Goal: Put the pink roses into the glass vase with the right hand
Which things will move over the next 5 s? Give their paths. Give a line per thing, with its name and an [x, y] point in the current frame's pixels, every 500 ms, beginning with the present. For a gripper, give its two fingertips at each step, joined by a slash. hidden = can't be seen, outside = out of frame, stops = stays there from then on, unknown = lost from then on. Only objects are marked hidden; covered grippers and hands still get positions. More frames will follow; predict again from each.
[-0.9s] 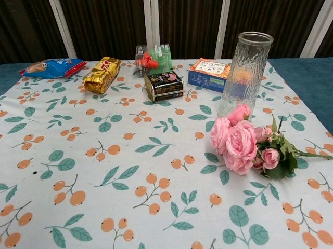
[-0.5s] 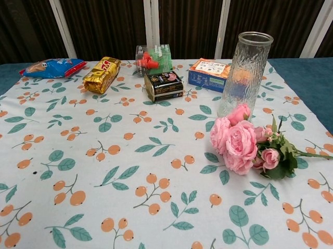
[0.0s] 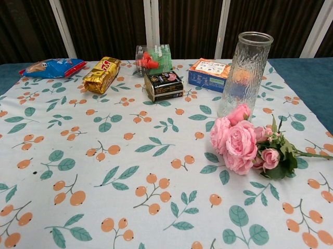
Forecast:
pink rose bouquet: [258, 144] [258, 144] [257, 143] [256, 148] [255, 134] [299, 21] [299, 10] [278, 9] [261, 10] [268, 11] [274, 12]
orange-tipped gripper: outside [286, 170]/[259, 107] [267, 165]/[247, 108] [249, 164]/[236, 124] [245, 147]/[237, 112] [284, 22]/[276, 7] outside outside outside outside outside

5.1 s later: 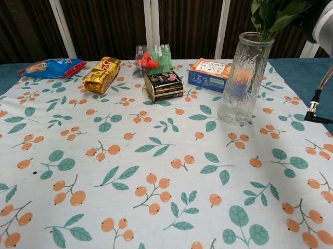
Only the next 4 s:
pink rose bouquet: [274, 13] [260, 16] [258, 16] [260, 16] [271, 17] [276, 18] [269, 20] stops
orange-tipped gripper: outside [245, 0]/[255, 0] [241, 0]/[258, 0] [243, 11]/[263, 0] [263, 29]/[281, 3] [287, 53]/[298, 18] [285, 72]/[294, 31] [324, 98]/[313, 39] outside

